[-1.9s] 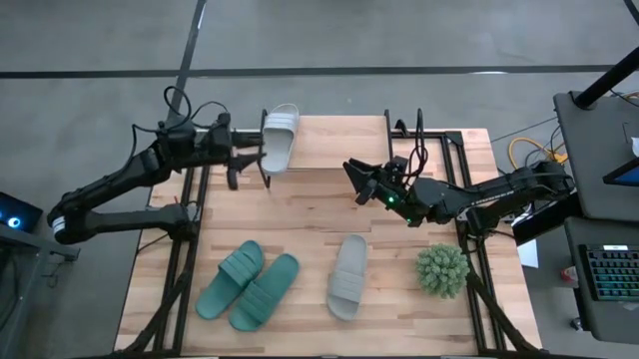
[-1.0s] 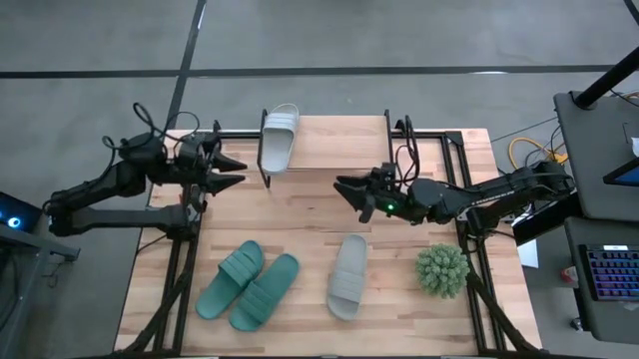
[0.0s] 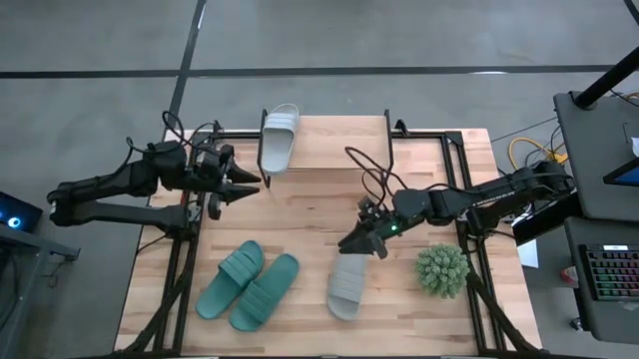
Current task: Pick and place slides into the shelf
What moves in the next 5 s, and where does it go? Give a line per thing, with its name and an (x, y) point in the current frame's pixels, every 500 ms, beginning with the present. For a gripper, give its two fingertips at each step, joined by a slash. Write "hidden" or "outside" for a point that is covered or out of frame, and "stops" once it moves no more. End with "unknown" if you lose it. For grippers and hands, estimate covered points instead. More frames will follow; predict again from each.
robot's right gripper: (340, 251)/(339, 246) (347, 258)/(348, 252) (351, 262)/(356, 256) (348, 269)/(355, 261) (349, 280)/(356, 270) (349, 287)/(355, 277) (352, 288)/(355, 280) (355, 288)/(356, 285) (356, 286)/(356, 286) (349, 283)/(349, 283) (341, 276)/(341, 276)

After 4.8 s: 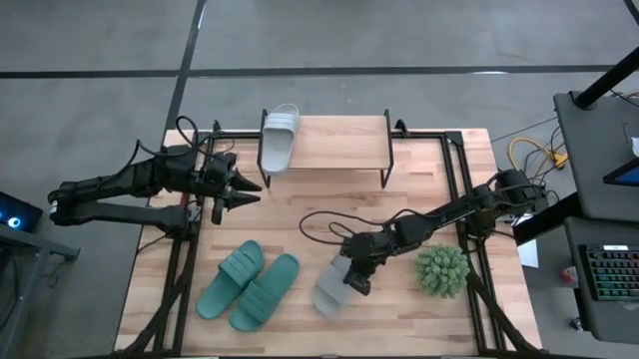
light gray slide: (340, 277) (333, 262) (325, 244) (321, 219) (325, 201) (329, 187) (329, 184) (328, 181) stops
robot's left gripper: (262, 190)/(261, 198) (262, 190)/(261, 198) (261, 192)/(260, 200) (261, 193)/(260, 200) (261, 189)/(261, 196) (272, 185)/(272, 190) (282, 186)/(280, 194) (291, 183)/(289, 191) (291, 179)/(290, 186) (296, 177)/(295, 184) (299, 179)/(299, 184)
robot's right gripper: (344, 281)/(344, 281) (335, 267)/(335, 267) (323, 251)/(323, 251) (319, 223)/(319, 223) (320, 203)/(320, 203) (319, 199)/(319, 199) (319, 196)/(319, 196) (315, 194)/(315, 194) (313, 194)/(313, 194) stops

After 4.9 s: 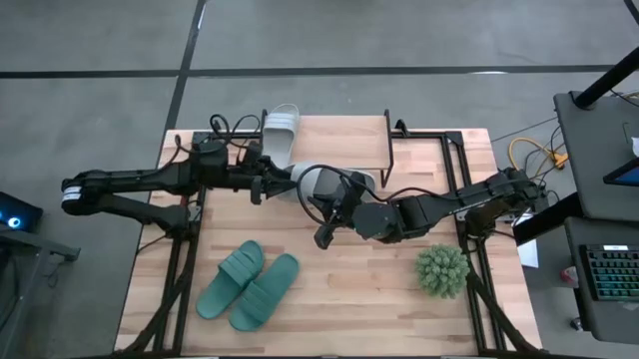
light gray slide: (323, 182) (323, 182) (322, 181) (321, 181) (319, 182) (317, 184) (313, 192) (313, 191) (314, 189) stops
robot's left gripper: (299, 179)/(299, 185) (299, 177)/(299, 178) (297, 176)/(297, 176) (295, 175)/(295, 175) (295, 176)/(295, 176) (293, 181)/(293, 181) (287, 189)/(287, 189) (287, 185)/(287, 185) stops
robot's right gripper: (310, 197)/(310, 197) (309, 196)/(309, 196) (308, 198)/(308, 198) (311, 196)/(311, 196) (315, 195)/(319, 189) (331, 186)/(339, 175) (360, 159)/(371, 149) (363, 162)/(374, 153) (360, 171)/(370, 162) (357, 187)/(364, 176) (356, 192)/(363, 181)

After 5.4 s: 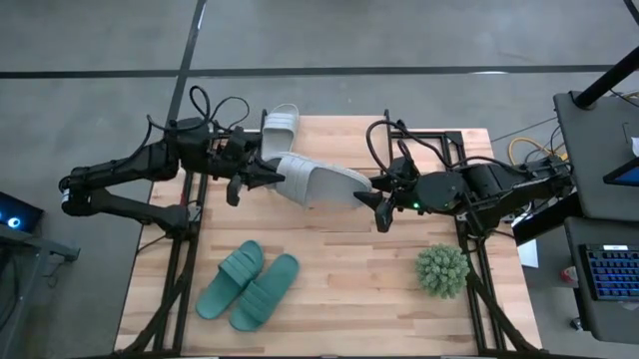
light gray slide: (316, 182) (318, 181) (318, 179) (323, 169) (328, 158) (333, 148) (340, 135) (346, 134) (344, 132) (342, 131) (334, 130)
robot's left gripper: (285, 176)/(285, 176) (285, 176)/(285, 176) (285, 176)/(285, 176) (286, 174)/(285, 176) (280, 167)/(279, 172) (263, 137)/(264, 143) (261, 130)/(263, 137) (277, 144)/(279, 152) (290, 151)/(293, 159) (302, 148)/(306, 159) (288, 128)/(301, 146)
robot's right gripper: (356, 193)/(362, 183) (355, 193)/(362, 183) (358, 188)/(360, 186) (359, 185)/(361, 183) (364, 179)/(366, 177) (371, 166)/(373, 165) (375, 163)/(377, 162) (371, 165)/(373, 165) (370, 165)/(372, 165) (369, 164)/(371, 164) (356, 166)/(358, 166)

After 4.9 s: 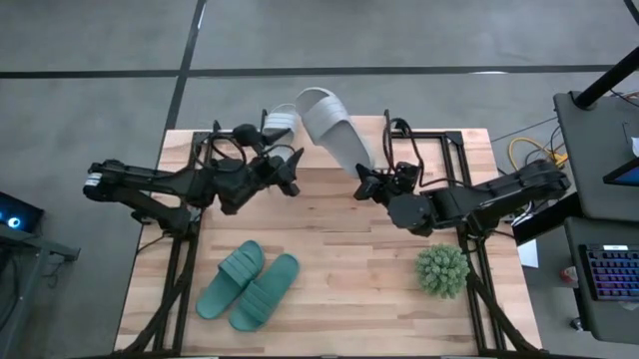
light gray slide: (334, 131) (330, 127) (327, 127) (324, 127) (320, 128) (315, 132) (308, 137) (304, 137) (305, 136) (302, 133) (291, 128)
robot's left gripper: (290, 129)/(303, 147) (292, 136)/(304, 154) (288, 131)/(302, 148) (298, 129)/(312, 145) (292, 122)/(306, 136) (289, 117)/(304, 131) (284, 113)/(299, 126) (283, 113)/(297, 125) (291, 118)/(292, 119) (290, 116)/(291, 116) (277, 108)/(277, 108)
robot's right gripper: (359, 164)/(361, 165) (353, 161)/(355, 162) (352, 159)/(353, 159) (349, 160)/(350, 160) (347, 163)/(348, 163) (344, 165)/(346, 165) (331, 173)/(332, 173) stops

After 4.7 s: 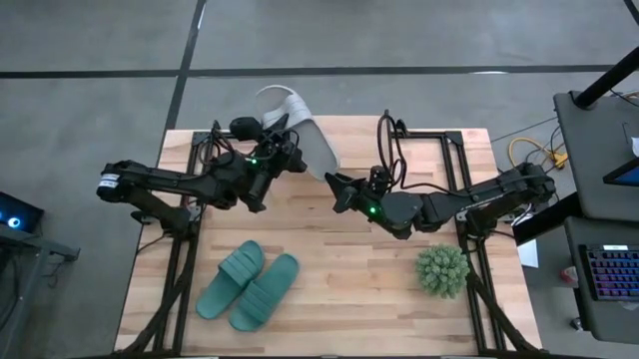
light gray slide: (300, 132) (286, 126) (281, 130) (291, 150) (301, 169) (303, 167) (304, 159) (309, 152) (313, 147) (311, 144) (308, 141)
robot's left gripper: (287, 114)/(287, 114) (262, 100)/(262, 100) (273, 113)/(273, 113) (295, 136)/(295, 136) (303, 151)/(303, 151) (299, 145)/(299, 145) (304, 138)/(304, 138) (312, 133)/(312, 133) (317, 130)/(317, 130) (318, 128)/(318, 128) (315, 124)/(315, 124)
robot's right gripper: (327, 173)/(332, 172) (334, 166)/(341, 165) (349, 159)/(356, 156) (349, 162)/(356, 159) (348, 164)/(356, 161) (350, 164)/(357, 161) (356, 161)/(363, 158) stops

